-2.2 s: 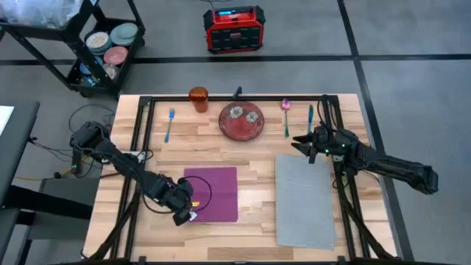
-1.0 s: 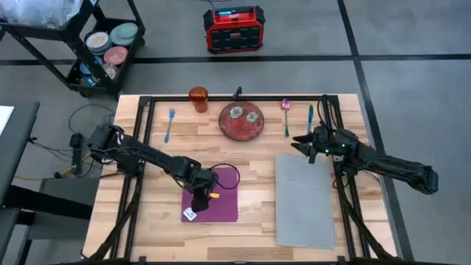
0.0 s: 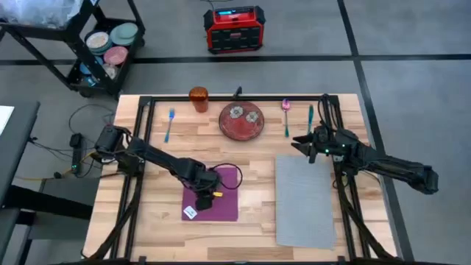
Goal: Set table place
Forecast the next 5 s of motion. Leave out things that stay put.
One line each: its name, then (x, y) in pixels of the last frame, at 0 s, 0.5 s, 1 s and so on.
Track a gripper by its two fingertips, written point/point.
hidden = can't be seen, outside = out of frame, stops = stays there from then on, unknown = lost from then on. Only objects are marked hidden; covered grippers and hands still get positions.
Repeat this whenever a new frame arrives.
purple napkin: (210, 194) (212, 195) (210, 199) (210, 211) (217, 215) (222, 213) (220, 192) (223, 177) (214, 174) (210, 170) (207, 166)
left gripper: (201, 208)/(205, 207) (205, 206)/(209, 204) (205, 207)/(210, 206) (205, 215)/(209, 214) (207, 211)/(211, 210) (210, 204)/(214, 202) (216, 182)/(221, 179) (218, 172)/(221, 168) (211, 171)/(214, 167) (208, 167)/(212, 161) (211, 158)/(217, 150)

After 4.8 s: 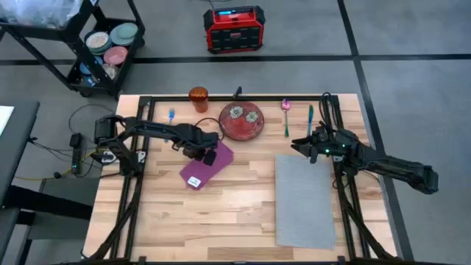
purple napkin: (207, 166) (207, 166) (207, 166) (207, 166) (207, 166) (207, 168) (207, 169) (207, 169) (207, 169) (206, 168) (209, 182)
left gripper: (206, 164)/(211, 155) (219, 149)/(226, 143) (216, 150)/(223, 143) (211, 152)/(219, 146) (213, 152)/(221, 147) (214, 154)/(221, 149) (215, 155)/(222, 150) (216, 155)/(224, 150) (219, 158)/(226, 153) (221, 155)/(225, 152) (218, 169)/(221, 165)

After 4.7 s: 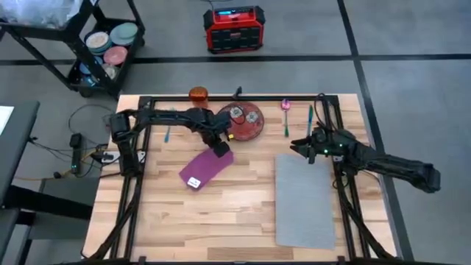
purple napkin: (206, 167) (211, 191) (216, 215) (207, 218) (187, 197) (180, 187) (176, 183) stops
left gripper: (222, 155)/(225, 152) (215, 178)/(219, 175) (209, 202)/(212, 197) (203, 213)/(207, 209) (195, 200)/(199, 196) (185, 184)/(187, 180) (180, 176)/(182, 171) (178, 174)/(181, 166) (183, 163)/(185, 152) (183, 135)/(184, 124) (183, 121)/(184, 110)
right gripper: (290, 147)/(291, 142) (290, 148)/(291, 142) (289, 148)/(291, 143) (289, 148)/(291, 143) (289, 148)/(291, 143) (289, 150)/(290, 145) (289, 154)/(290, 151) (289, 160)/(289, 155) (289, 158)/(289, 153) stops

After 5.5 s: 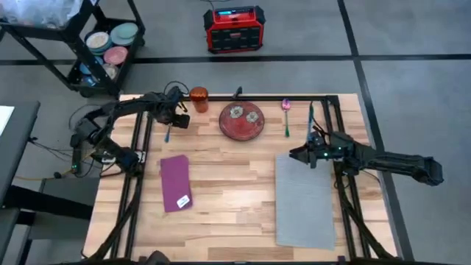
blue fork: (169, 125) (171, 126) (170, 129) (171, 142) (171, 155) (172, 170) (174, 179) stops
left gripper: (182, 127)/(185, 117) (181, 129)/(185, 121) (179, 127)/(181, 123) (179, 138)/(180, 134) (179, 149)/(180, 145) (181, 163)/(181, 159) (183, 174)/(184, 170) (183, 178)/(186, 172) (184, 179)/(189, 169) (207, 168)/(209, 156) (214, 163)/(216, 151)

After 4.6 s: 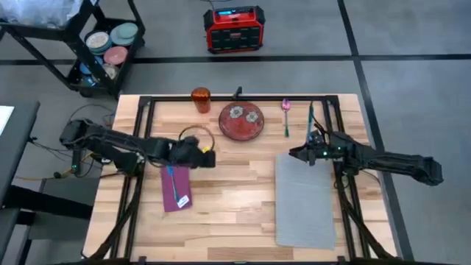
gray placemat: (304, 202) (304, 202) (303, 199) (303, 196) (302, 192) (295, 189) (287, 187) stops
left gripper: (212, 166)/(213, 154) (215, 163)/(217, 150) (215, 165)/(217, 153) (213, 170)/(217, 157) (212, 174)/(216, 162) (214, 173)/(218, 161) (216, 170)/(219, 158) (230, 172)/(235, 162) (249, 175)/(255, 169) stops
right gripper: (288, 154)/(289, 149) (290, 159)/(290, 156) (290, 158)/(290, 156) (290, 155)/(288, 153) (289, 153)/(287, 151) (276, 153)/(274, 151) (260, 155)/(258, 153) (271, 154)/(267, 150) (294, 154)/(288, 146) (296, 158)/(290, 150) (297, 160)/(291, 152)

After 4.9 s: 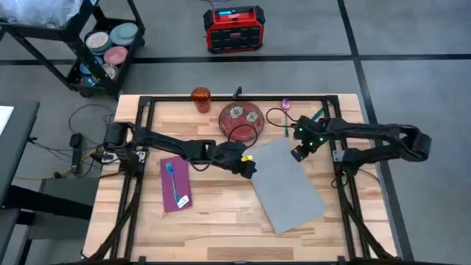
right gripper: (297, 160)/(291, 152) (295, 160)/(289, 152) (293, 160)/(287, 153) (293, 159)/(287, 152) (292, 154)/(287, 147) (293, 151)/(288, 144) (288, 151)/(284, 144) (287, 151)/(283, 145) (287, 152)/(282, 146) (287, 148)/(281, 142) (287, 149)/(282, 142)

